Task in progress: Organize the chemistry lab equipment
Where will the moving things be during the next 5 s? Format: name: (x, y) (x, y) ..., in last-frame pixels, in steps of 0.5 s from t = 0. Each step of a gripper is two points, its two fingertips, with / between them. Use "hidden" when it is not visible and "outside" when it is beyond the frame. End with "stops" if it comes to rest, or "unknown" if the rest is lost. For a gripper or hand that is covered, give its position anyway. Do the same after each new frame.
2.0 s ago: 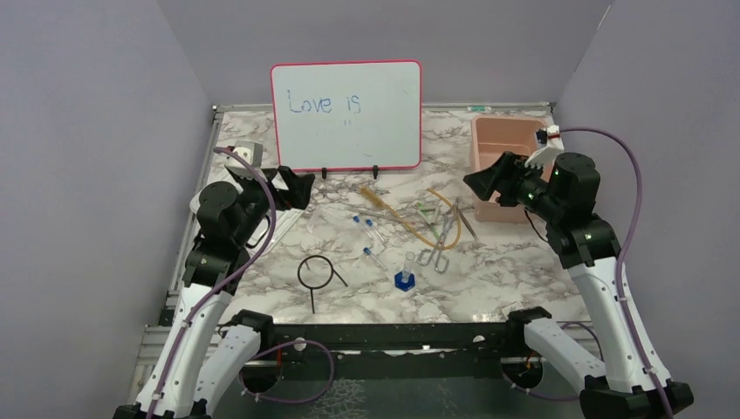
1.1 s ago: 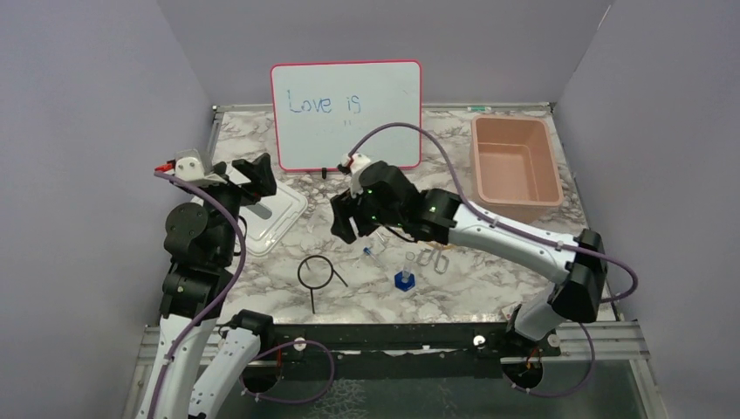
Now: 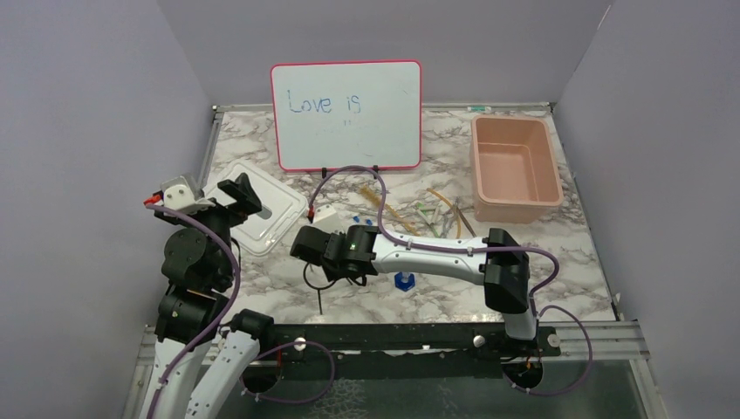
black wire tripod stand: (325, 279) (332, 259) (359, 188) (460, 112) (520, 131) (502, 150) (494, 150) stops
robot's left gripper: (204, 188)/(244, 173) (202, 190)/(243, 175) (201, 187)/(243, 175) (280, 174)/(315, 175) (292, 177)/(324, 178) (295, 177)/(327, 177) (303, 154)/(336, 155) (305, 154)/(338, 154) (333, 162)/(359, 171) (396, 238)/(411, 262) (410, 254)/(417, 265)
robot's right gripper: (333, 268)/(340, 265) (334, 261)/(335, 260) (372, 172)/(373, 172) (493, 105)/(494, 106) (538, 136)/(539, 136) (518, 150)/(518, 150) (505, 148)/(506, 148) (498, 147)/(509, 147) (484, 139)/(500, 139) (457, 173)/(470, 173) (455, 175)/(467, 176)

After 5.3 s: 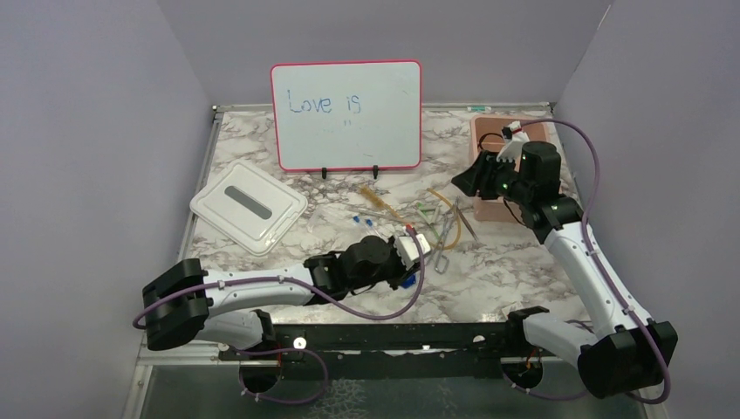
graduated cylinder with blue base: (408, 271) (396, 233) (397, 214) (402, 217) (405, 212) (434, 159) (495, 142) (518, 170) (515, 186) stops
robot's left gripper: (417, 257)/(421, 264) (406, 215)/(412, 220) (391, 180)/(397, 183) (397, 189)/(401, 190) (392, 188)/(399, 190) (305, 153)/(338, 160) (305, 188)/(338, 193) (311, 194)/(343, 200) stops
robot's right gripper: (454, 179)/(466, 179) (448, 182)/(459, 180) (407, 208)/(415, 198) (397, 213)/(402, 205) (397, 217)/(398, 214) (423, 155)/(427, 153) (504, 125)/(509, 125) (517, 171)/(522, 171) (517, 180)/(522, 179) (512, 182)/(522, 182) (520, 162)/(532, 162)

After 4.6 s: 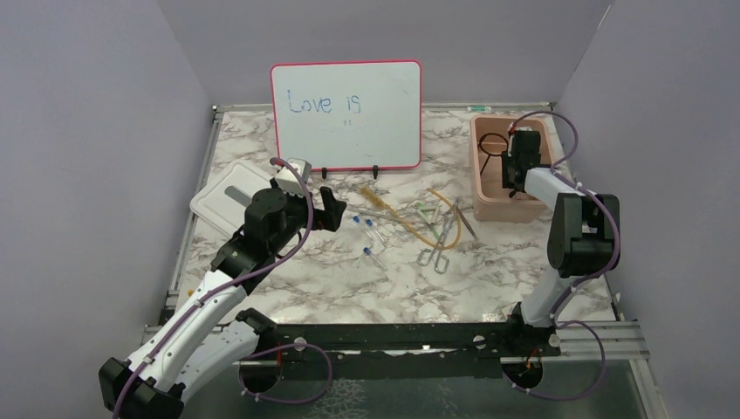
thin metal spatula: (379, 214) (379, 214) (379, 214) (379, 214) (379, 214) (379, 214) (379, 214) hidden hidden (524, 188) (522, 197)
robot's right gripper: (512, 182)/(522, 181) (522, 156)/(535, 157) (459, 151)/(471, 150) (377, 218)/(379, 217) (372, 213)/(377, 210) (377, 216)/(381, 213) (375, 214)/(375, 213) (375, 191)/(375, 191) (494, 121)/(494, 121) (525, 171)/(525, 171) (517, 181)/(526, 182)

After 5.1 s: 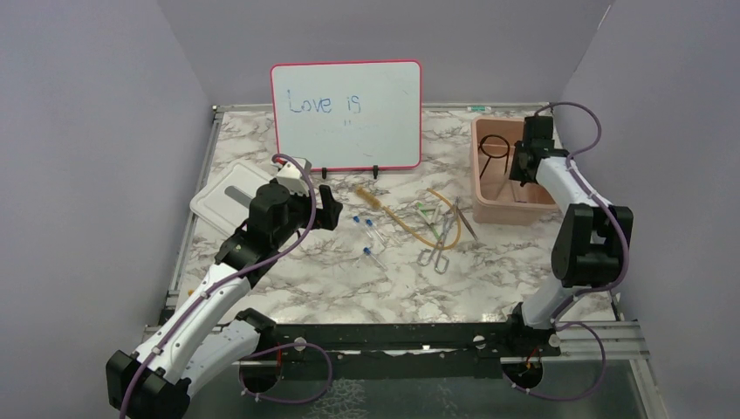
blue-capped test tube: (375, 259) (375, 259) (375, 259) hidden hidden (378, 256) (373, 252) (370, 252) (368, 251) (363, 242) hidden
robot's left gripper: (310, 198)/(341, 204) (310, 198)/(342, 204) (302, 198)/(333, 199) (281, 201)/(316, 197) (286, 202)/(320, 198) (318, 210)/(347, 205) (357, 238)/(372, 236) (362, 243)/(368, 242) (364, 244)/(365, 243) (335, 212)/(337, 212) (304, 212)/(306, 211)
robot's right gripper: (518, 177)/(528, 179) (474, 149)/(486, 150) (381, 237)/(392, 232) (375, 267)/(384, 262) (375, 264)/(377, 263) (382, 264)/(384, 262) (373, 258)/(375, 256) (373, 258)/(374, 256) (372, 260)/(374, 258) (370, 262)/(379, 249) (376, 258)/(387, 247)

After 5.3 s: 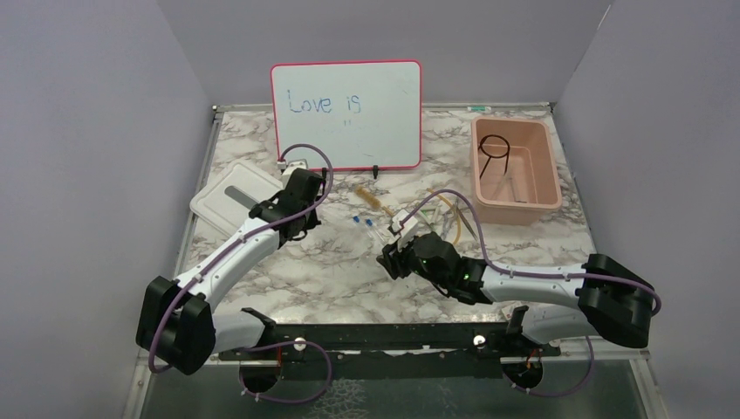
robot's left gripper: (306, 218)/(307, 218) (307, 210)/(309, 209) (309, 214)/(310, 214) (311, 219)/(312, 218) (312, 218)/(313, 218) (309, 220)/(318, 218) (302, 221)/(316, 219) (299, 220)/(314, 218) (305, 199)/(322, 196) (320, 214)/(334, 214) (318, 212)/(333, 212)
robot's right gripper: (377, 257)/(388, 246) (378, 257)/(388, 247) (378, 257)/(388, 247) (377, 256)/(387, 246) (377, 256)/(387, 246) (378, 256)/(388, 246) (378, 256)/(389, 246) (379, 255)/(389, 246) (381, 238)/(392, 232) (384, 235)/(392, 231) (379, 239)/(384, 236)

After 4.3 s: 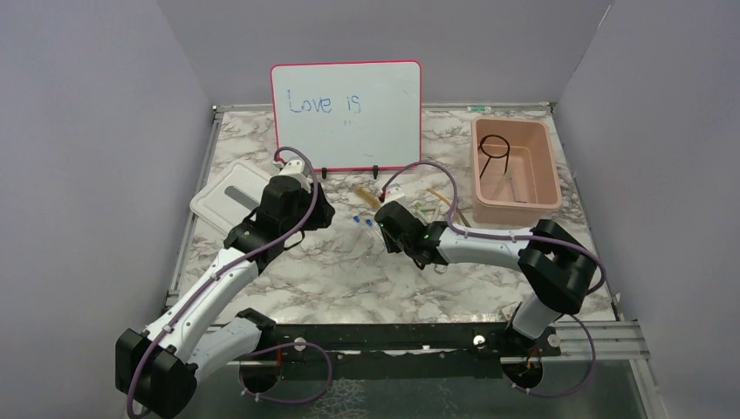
robot's left gripper: (318, 210)/(333, 209) (319, 212)/(333, 212) (318, 212)/(333, 212) (316, 214)/(344, 216) (350, 213)/(371, 210) (363, 219)/(368, 217) (355, 217)/(358, 217) (305, 212)/(308, 211) (318, 217)/(321, 216) (314, 221)/(317, 221) (317, 215)/(320, 215)
robot's right gripper: (388, 237)/(397, 233) (378, 236)/(383, 233) (380, 238)/(382, 237) (389, 235)/(391, 234) (375, 234)/(376, 232) (375, 236)/(376, 234) (372, 241)/(380, 230) (374, 241)/(382, 231) stops

